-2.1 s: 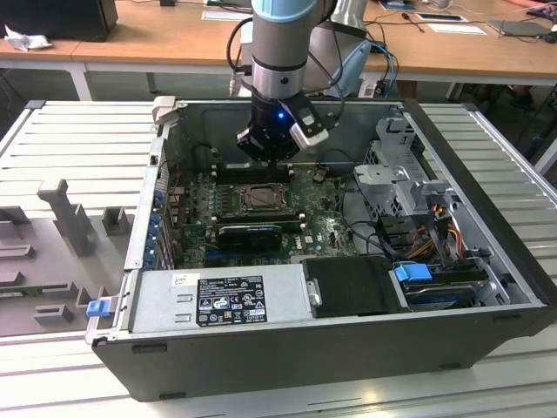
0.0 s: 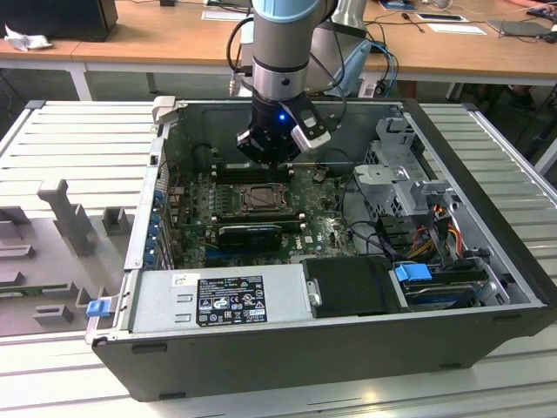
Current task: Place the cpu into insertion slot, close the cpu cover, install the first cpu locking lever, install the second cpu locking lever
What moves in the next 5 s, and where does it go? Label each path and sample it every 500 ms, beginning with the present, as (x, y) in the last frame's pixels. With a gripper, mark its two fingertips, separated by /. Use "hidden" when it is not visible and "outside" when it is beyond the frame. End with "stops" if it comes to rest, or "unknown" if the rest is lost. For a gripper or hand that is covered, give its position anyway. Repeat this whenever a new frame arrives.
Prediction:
gripper: (272, 177)/(272, 177) (272, 174)/(272, 174) (273, 176)/(272, 176) (273, 179)/(273, 179) (273, 181)/(273, 181) (273, 182)/(273, 182) (274, 184)/(273, 184) (274, 186)/(274, 186) (274, 188)/(274, 188) stops

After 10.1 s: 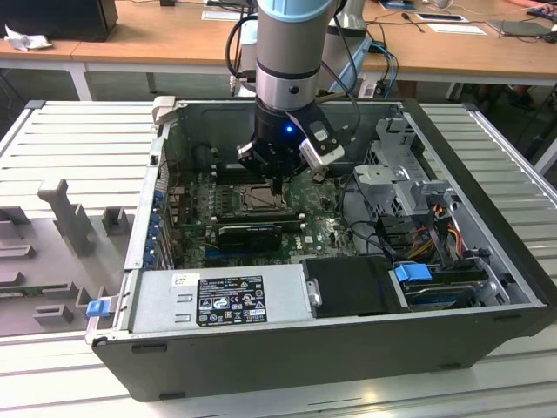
gripper: (276, 193)/(276, 193) (276, 193)/(276, 193) (276, 193)/(276, 193) (276, 194)/(276, 194) (276, 195)/(276, 195) (273, 197)/(272, 197) (271, 200)/(271, 200) (269, 201)/(268, 201) (262, 202)/(262, 202) (255, 206)/(255, 206) (248, 208)/(248, 208)

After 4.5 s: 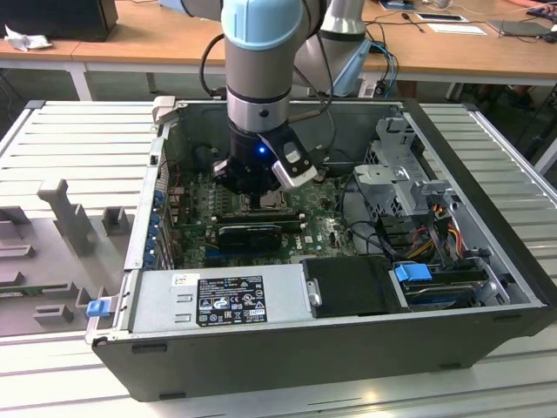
gripper: (255, 206)/(255, 206) (248, 208)/(248, 208) (247, 209)/(246, 209) (245, 210)/(245, 210) (242, 212)/(242, 212) (241, 213)/(241, 213) (239, 213)/(239, 213) (239, 213)/(239, 213) (239, 213)/(239, 213) (239, 208)/(238, 208) (239, 205)/(238, 205)

